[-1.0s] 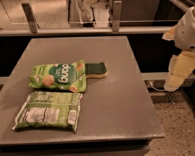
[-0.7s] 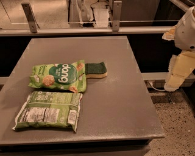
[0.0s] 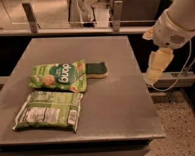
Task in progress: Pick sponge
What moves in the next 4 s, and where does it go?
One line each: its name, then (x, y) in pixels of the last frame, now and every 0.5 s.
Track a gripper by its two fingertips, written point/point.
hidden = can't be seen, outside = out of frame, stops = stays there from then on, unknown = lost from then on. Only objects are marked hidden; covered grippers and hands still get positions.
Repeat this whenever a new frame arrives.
green and yellow sponge: (96, 70) (96, 70) (96, 70) (96, 70) (96, 70) (96, 70) (99, 69) (103, 66) (108, 63)
robot gripper: (150, 83)/(144, 37) (132, 84)/(127, 43) (114, 85)/(111, 50) (103, 85)/(100, 55) (103, 82)/(100, 58) (102, 81)/(100, 62) (105, 78)/(103, 62) (110, 74)/(109, 61) (116, 70)/(114, 60)

